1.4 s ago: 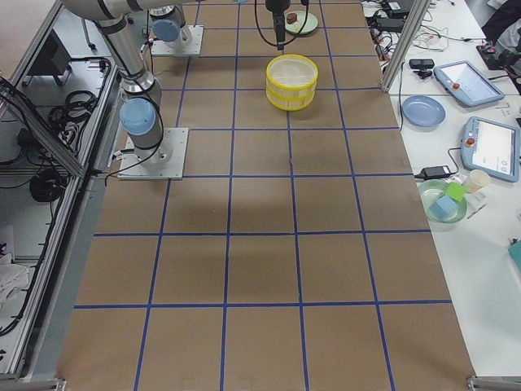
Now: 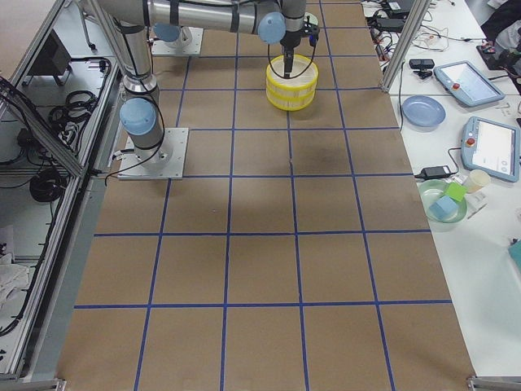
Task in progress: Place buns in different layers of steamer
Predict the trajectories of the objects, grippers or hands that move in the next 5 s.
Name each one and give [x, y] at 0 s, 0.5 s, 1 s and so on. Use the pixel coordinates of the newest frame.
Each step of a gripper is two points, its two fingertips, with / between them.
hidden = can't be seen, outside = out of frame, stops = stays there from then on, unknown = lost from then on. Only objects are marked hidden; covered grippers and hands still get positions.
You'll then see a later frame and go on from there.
yellow steamer layer: [291, 76] [291, 71] [290, 67] [289, 67] [285, 82] [281, 98] [279, 106] [279, 103] [279, 100] [276, 99] [273, 98]
robot's left gripper: outside outside outside outside [297, 3]/[295, 12] [302, 12]/[301, 21] [301, 20]/[300, 29] [299, 25]/[298, 30] [299, 25]/[299, 26] [303, 21]/[303, 21] [308, 30]/[308, 31]
robot's right gripper: [286, 63]/[286, 77] [292, 78]/[291, 91] [292, 87]/[292, 91] [288, 77]/[288, 78] [287, 114]/[288, 115] [285, 126]/[285, 128] [284, 123]/[284, 125] [282, 123]/[282, 124] [284, 120]/[284, 122] [285, 117]/[285, 118] [276, 116]/[276, 118]

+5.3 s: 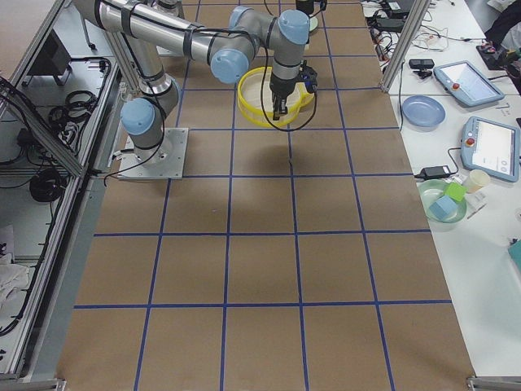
yellow steamer layer: [270, 97] [269, 99] [268, 100] [267, 101] [267, 102] [271, 97] [280, 87] [288, 76] [290, 73] stops
robot's left gripper: [307, 43]/[307, 43] [297, 61]/[297, 61] [293, 67]/[293, 68] [297, 57]/[296, 64] [305, 32]/[305, 41] [302, 17]/[303, 26] [299, 10]/[298, 19] [298, 14]/[297, 22] [296, 15]/[295, 23] stops
robot's right gripper: [276, 117]/[276, 119] [272, 120]/[273, 122] [274, 121]/[275, 123] [272, 122]/[273, 124] [273, 122]/[273, 124] [271, 121]/[271, 123] [276, 100]/[276, 101] [286, 88]/[286, 89] stops

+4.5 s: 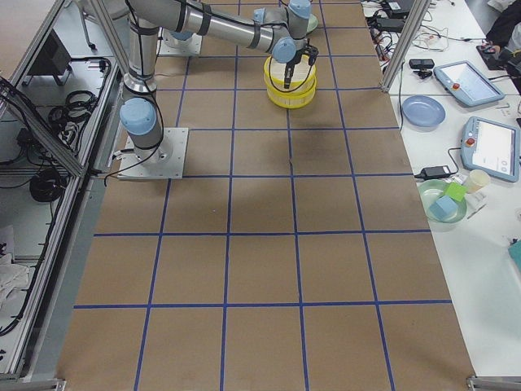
brown bun: hidden hidden hidden hidden hidden [308, 24] [306, 34] [303, 49] [301, 63] stops
robot's left gripper: [295, 15]/[294, 23] [294, 15]/[292, 23] [293, 19]/[291, 25] [294, 20]/[293, 22] [301, 18]/[301, 19] [309, 25]/[310, 25] [306, 39]/[307, 39] [301, 52]/[301, 52] [299, 53]/[301, 55] [298, 44]/[303, 50] [304, 14]/[305, 22]
robot's right gripper: [287, 87]/[286, 88] [290, 87]/[289, 89] [289, 90]/[288, 91] [291, 72]/[289, 80] [275, 43]/[275, 57] [277, 44]/[277, 59] [279, 46]/[281, 60] [278, 46]/[280, 61] stops

